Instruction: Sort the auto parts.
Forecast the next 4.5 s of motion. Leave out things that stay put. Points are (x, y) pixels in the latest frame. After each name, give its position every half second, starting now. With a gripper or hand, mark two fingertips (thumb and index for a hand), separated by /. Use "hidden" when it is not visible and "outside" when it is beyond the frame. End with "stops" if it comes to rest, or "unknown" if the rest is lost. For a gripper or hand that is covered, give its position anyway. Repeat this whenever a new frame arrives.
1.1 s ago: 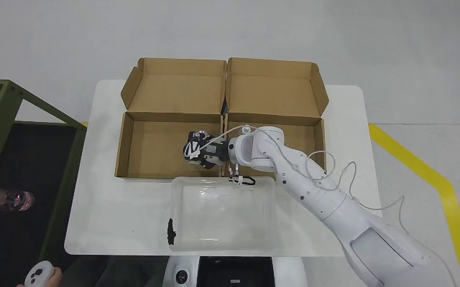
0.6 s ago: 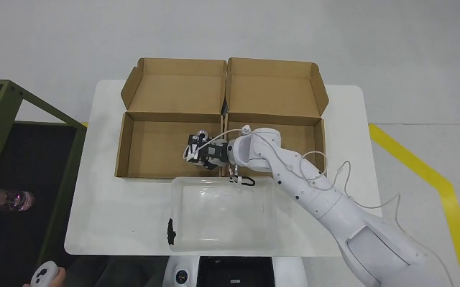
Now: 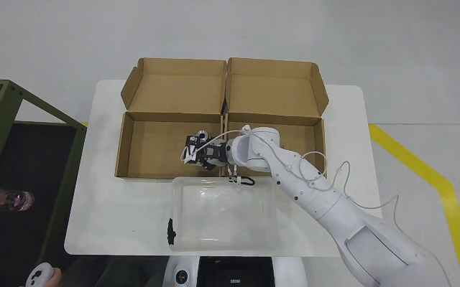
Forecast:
white handheld controller: (39, 277) (24, 281) hidden hidden hidden hidden hidden hidden hidden hidden
human hand: (57, 269)/(22, 286) (42, 273)/(9, 286) outside outside outside outside outside outside outside outside
robot's right gripper: (193, 166)/(196, 143) (185, 164)/(189, 136) (185, 161)/(190, 125) (210, 171)/(220, 127) (248, 171)/(270, 126) (282, 178)/(315, 137) (310, 184)/(349, 152) (319, 185)/(361, 156) stops

